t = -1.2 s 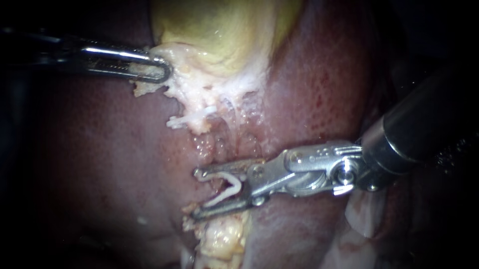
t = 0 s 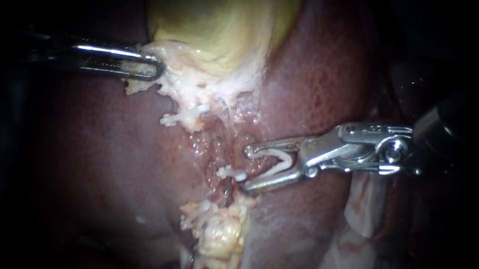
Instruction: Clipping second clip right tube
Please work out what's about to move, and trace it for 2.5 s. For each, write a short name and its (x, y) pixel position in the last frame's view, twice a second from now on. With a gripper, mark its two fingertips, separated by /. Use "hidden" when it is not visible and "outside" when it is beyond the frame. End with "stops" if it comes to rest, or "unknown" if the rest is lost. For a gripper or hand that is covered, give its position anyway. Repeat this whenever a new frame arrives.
white surgical clip: (272, 165) (252, 163) (234, 165) (229, 173) (227, 181) (225, 189)
right gripper: (247, 151)/(242, 189) (232, 150)/(223, 183) (215, 154)/(206, 185) (207, 164)/(200, 191) (202, 176)/(198, 196) (196, 188)/(195, 202)

